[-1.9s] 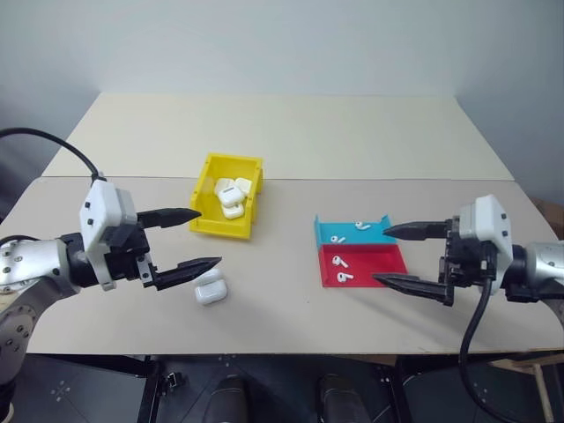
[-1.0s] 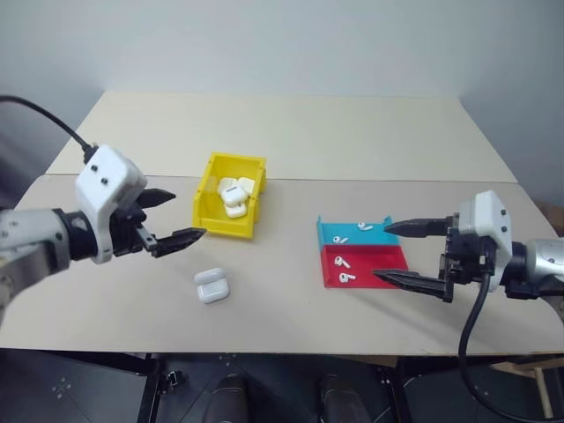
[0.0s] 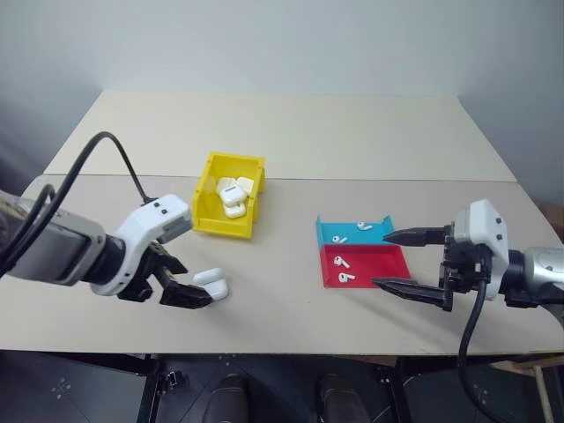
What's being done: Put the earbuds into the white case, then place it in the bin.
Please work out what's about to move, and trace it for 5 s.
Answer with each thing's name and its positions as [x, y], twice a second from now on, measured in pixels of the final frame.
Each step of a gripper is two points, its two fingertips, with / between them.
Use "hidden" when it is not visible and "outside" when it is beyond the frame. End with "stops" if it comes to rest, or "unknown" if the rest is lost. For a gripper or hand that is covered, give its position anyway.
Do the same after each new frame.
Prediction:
white earbud charging case: [210, 286] [210, 286] [210, 286] [210, 284] [216, 278] [217, 277] [217, 277] [217, 277] [219, 277] [223, 277] [225, 278]
left gripper: [188, 271]/[213, 300] [219, 277]/[238, 299] [223, 279]/[235, 299] [206, 281]/[214, 301] [194, 271]/[203, 288] [180, 269]/[194, 285] [190, 269]/[208, 294] [201, 267]/[216, 297] [203, 269]/[216, 298] [199, 268]/[206, 293] [196, 269]/[204, 294]
right gripper: [382, 238]/[370, 280] [383, 237]/[371, 279] [385, 238]/[371, 281] [386, 239]/[371, 281] [384, 244]/[369, 287] [385, 244]/[370, 288] [383, 245]/[369, 288] [383, 249]/[368, 290] [381, 250]/[367, 292] stops

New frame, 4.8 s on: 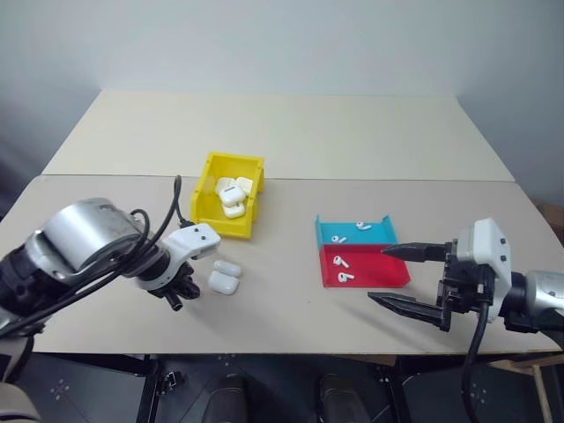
white earbud charging case: [225, 278] [225, 278] [225, 278] [226, 278] [225, 278] [225, 278] [226, 276] [228, 267] [239, 237] [250, 206] [269, 204]
left gripper: [193, 271]/[200, 294] [201, 268]/[210, 294] [208, 265]/[220, 294] [213, 265]/[227, 294] [216, 268]/[234, 292] [214, 274]/[236, 294] [211, 277]/[235, 292] [212, 270]/[233, 286] [228, 238]/[249, 259] [244, 206]/[266, 232] [266, 195]/[287, 238]
right gripper: [381, 251]/[367, 293] [378, 253]/[365, 296] [376, 256]/[364, 299] [375, 258]/[363, 302] [375, 259]/[362, 303] [374, 259]/[362, 304] [371, 259]/[360, 305] [370, 260]/[359, 306] [375, 254]/[365, 300] [379, 248]/[371, 295] [378, 233]/[370, 278]

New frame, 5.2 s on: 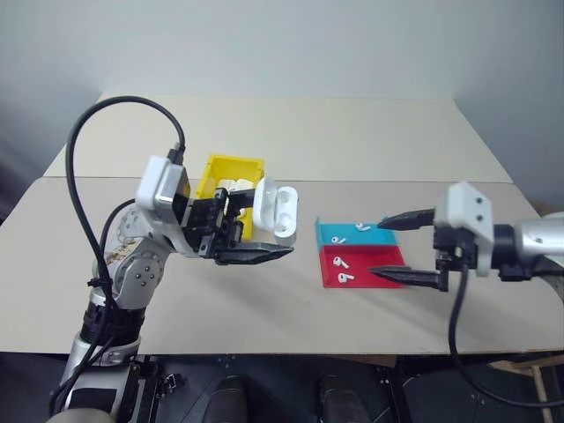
white earbud charging case: [277, 211] [291, 225] [300, 237] [302, 241] [307, 236] [312, 230] [316, 226] [317, 226] [308, 218] [296, 213] [289, 215]
white earbud: [345, 278] [345, 278] [345, 278] [345, 278] [343, 247] [341, 210] [332, 193] [324, 205] [313, 203] [301, 200] [294, 202]
left gripper: [275, 197]/[294, 249] [290, 209]/[306, 261] [300, 220]/[314, 273] [301, 224]/[316, 278] [305, 220]/[319, 273] [309, 215]/[323, 265] [313, 211]/[326, 261] [314, 211]/[327, 260] [305, 205]/[319, 252] [293, 201]/[309, 247] [287, 203]/[303, 247]
right gripper: [376, 226]/[368, 270] [359, 248]/[355, 270] [346, 261]/[343, 281] [342, 268]/[342, 283] [339, 239]/[338, 252] [335, 202]/[333, 213] [326, 185]/[322, 197] [320, 187]/[311, 209] [348, 170]/[336, 198] [353, 192]/[350, 204] [337, 210]/[342, 230]

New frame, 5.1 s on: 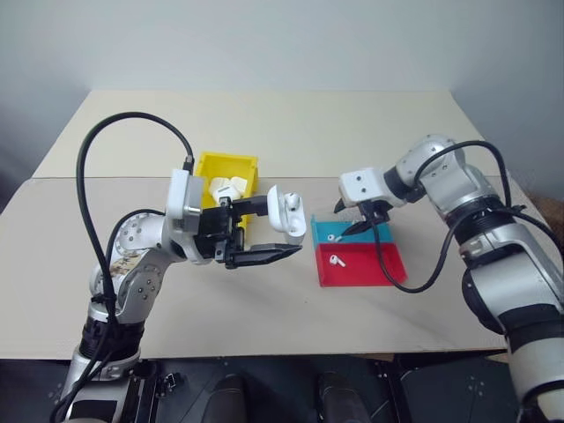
white earbud charging case: [287, 215] [288, 215] [286, 214] [285, 212] [283, 197] [307, 182] [307, 183] [308, 185] [307, 184] [305, 182] [303, 188]
white earbud: [293, 202] [293, 203] [291, 201] [289, 199] [287, 184] [311, 168] [308, 169] [312, 172] [311, 171] [308, 169] [308, 175]
white earbud: [337, 240] [337, 240] [333, 238] [329, 234] [349, 190] [337, 160] [306, 170] [316, 180] [314, 180] [312, 186] [310, 193]
left gripper: [285, 204]/[302, 247] [285, 204]/[303, 248] [284, 204]/[301, 246] [282, 201]/[300, 243] [280, 189]/[299, 229] [304, 176]/[322, 213] [304, 179]/[321, 216] [305, 180]/[322, 218] [304, 179]/[321, 217] [302, 177]/[319, 215] [300, 181]/[316, 220]
right gripper: [334, 212]/[340, 235] [326, 224]/[332, 241] [326, 228]/[332, 242] [324, 231]/[327, 241] [347, 186]/[344, 195] [333, 152]/[330, 163] [303, 163]/[297, 172] [313, 172]/[308, 182] [311, 172]/[306, 182] [316, 163]/[302, 200] [342, 154]/[338, 168]

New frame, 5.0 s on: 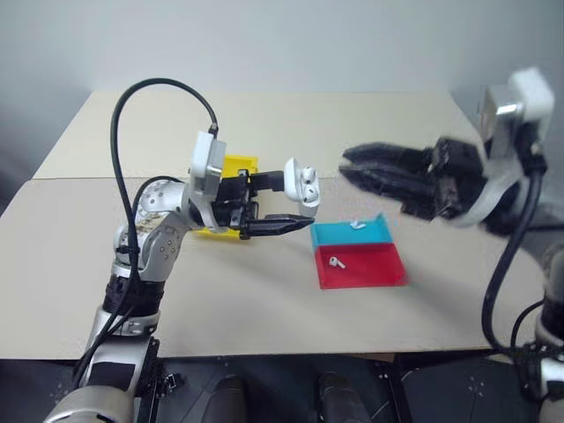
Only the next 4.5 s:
white earbud charging case: [303, 188] [307, 193] [311, 194] [312, 194] [315, 201] [298, 183] [264, 171] [233, 175] [227, 178] [227, 179]
white earbud: [308, 175] [313, 183] [317, 184] [319, 182] hidden hidden hidden hidden hidden hidden
white earbud: [310, 193] [315, 200] [319, 200] [320, 198] hidden hidden hidden hidden hidden hidden
left gripper: [300, 181]/[316, 220] [305, 186]/[318, 226] [308, 187]/[323, 226] [309, 186]/[323, 225] [308, 191]/[317, 228] [290, 175]/[305, 210] [254, 166]/[274, 193] [225, 170]/[245, 188] [211, 183]/[234, 211] [208, 199]/[227, 237]
right gripper: [342, 154]/[338, 168] [322, 150]/[320, 157] [287, 171]/[288, 177] [264, 147]/[264, 152] [315, 175]/[316, 181] [350, 157]/[350, 162] [365, 180]/[364, 183] [357, 203]/[357, 206] [351, 219]/[350, 221] [349, 230]/[349, 233]

